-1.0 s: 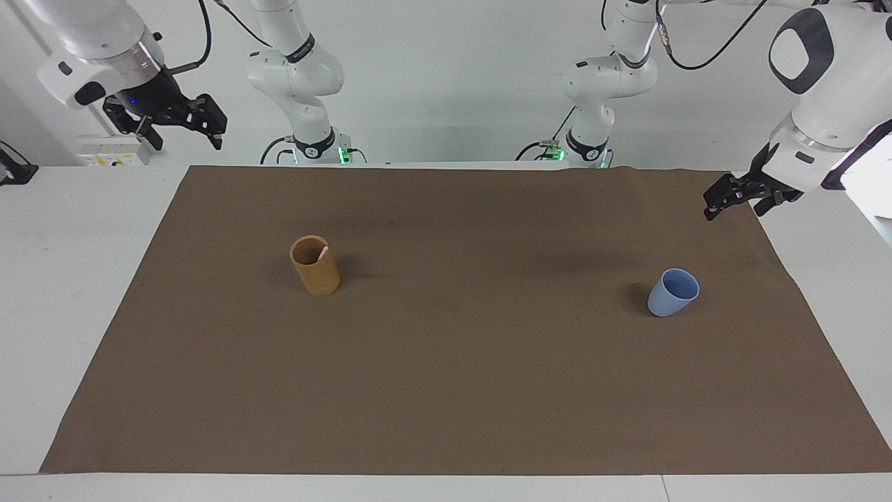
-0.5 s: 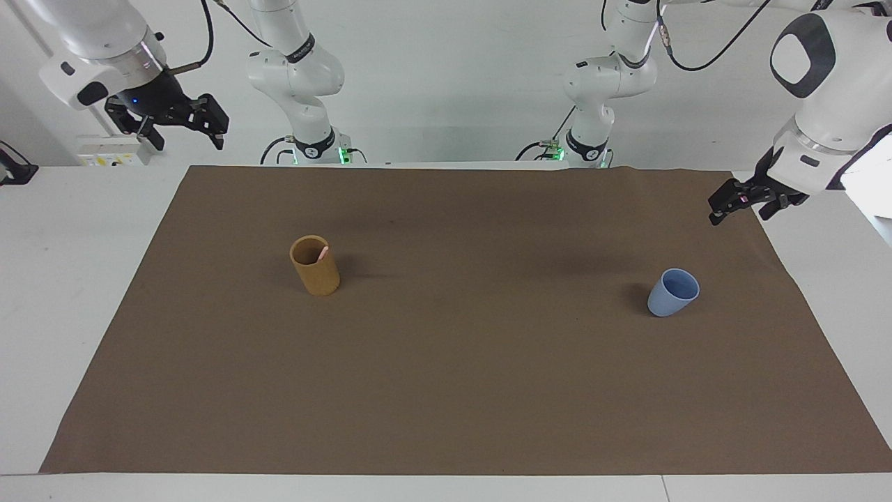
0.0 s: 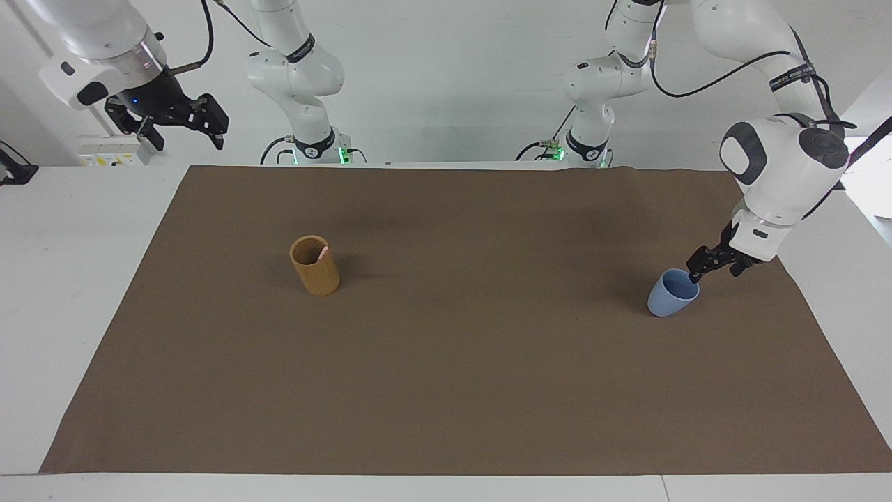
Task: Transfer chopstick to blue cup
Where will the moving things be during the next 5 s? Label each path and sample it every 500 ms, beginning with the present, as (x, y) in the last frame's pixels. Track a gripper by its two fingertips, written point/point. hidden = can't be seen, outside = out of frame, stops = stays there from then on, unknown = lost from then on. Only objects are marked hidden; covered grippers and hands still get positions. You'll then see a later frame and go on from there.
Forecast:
blue cup: (673, 293) (673, 293) (668, 290) (531, 276) (494, 270) stops
tan wooden cup: (315, 265) (315, 265) (315, 265) (315, 265) (315, 265) (318, 263) (329, 256) (335, 254) stops
pink chopstick: (321, 258) (321, 258) (321, 258) (321, 258) (321, 258) (321, 257) (325, 245) (336, 204) (447, 210) (518, 254) (511, 259)
robot's left gripper: (696, 279)/(735, 272) (689, 286)/(711, 282) (692, 285)/(694, 284) (544, 271)/(547, 271) (507, 267)/(513, 265) (503, 256)/(535, 241) (685, 253)/(719, 233) (724, 218)/(765, 207) stops
robot's right gripper: (163, 146)/(218, 146) (187, 175)/(242, 171) (268, 222)/(315, 208) (297, 260)/(336, 236) (314, 268)/(339, 249) (321, 260)/(334, 250) (322, 254)/(325, 252) (315, 207)/(320, 204) (449, 201)/(453, 200) (519, 254)/(523, 253) (513, 260)/(517, 259)

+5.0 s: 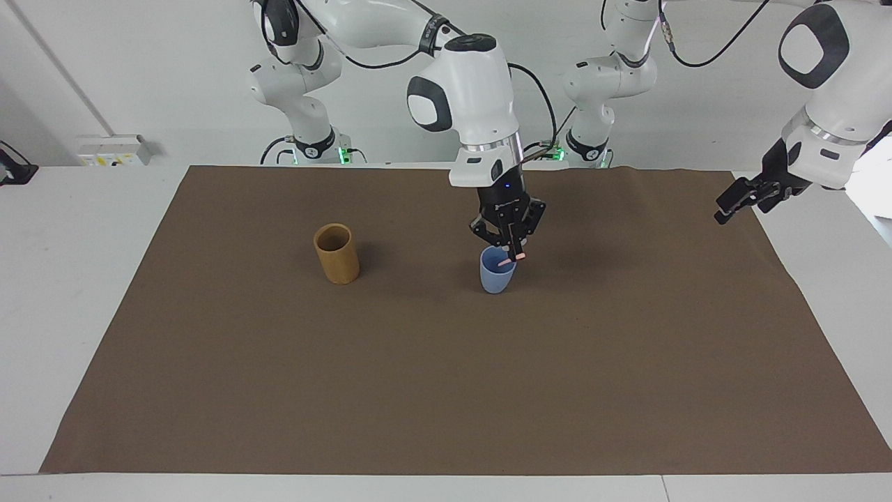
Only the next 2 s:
pink chopstick: (511, 259) (503, 263) (491, 270) stops
robot's right gripper: (513, 260)/(517, 259) (503, 260)/(509, 258) (473, 254)/(514, 241) (273, 210)/(330, 209) (177, 150)/(231, 150)

